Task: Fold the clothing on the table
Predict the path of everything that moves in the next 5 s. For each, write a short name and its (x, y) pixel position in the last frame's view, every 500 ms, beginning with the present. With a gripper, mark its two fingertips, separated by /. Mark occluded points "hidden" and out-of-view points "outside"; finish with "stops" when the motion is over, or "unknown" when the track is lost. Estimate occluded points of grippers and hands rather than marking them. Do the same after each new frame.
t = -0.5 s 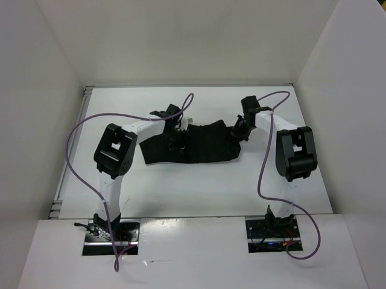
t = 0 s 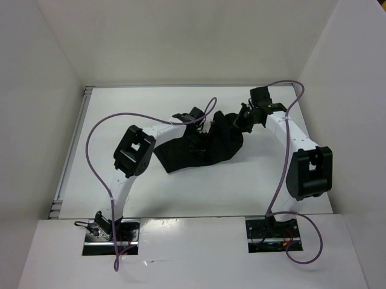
black skirt: (202, 146) (200, 142) (198, 139) (197, 141) (198, 142) (197, 143) (195, 143) (192, 143) (191, 145) stops
robot's left gripper: (208, 160)/(208, 160) (216, 159)/(216, 159) (207, 151)/(212, 151) (163, 131)/(163, 131) (164, 150)/(164, 150) (174, 150)/(174, 150) (173, 152)/(173, 152) (154, 124)/(155, 124) (183, 147)/(184, 147) (181, 164)/(182, 164) (167, 138)/(175, 138)
robot's right gripper: (229, 129)/(229, 129) (219, 123)/(219, 123) (219, 122)/(219, 122) (223, 126)/(223, 126) (220, 128)/(220, 128) (198, 130)/(198, 130) (179, 131)/(183, 134) (178, 116)/(183, 119) (205, 122)/(208, 124) (206, 126)/(209, 128) (219, 128)/(229, 134)

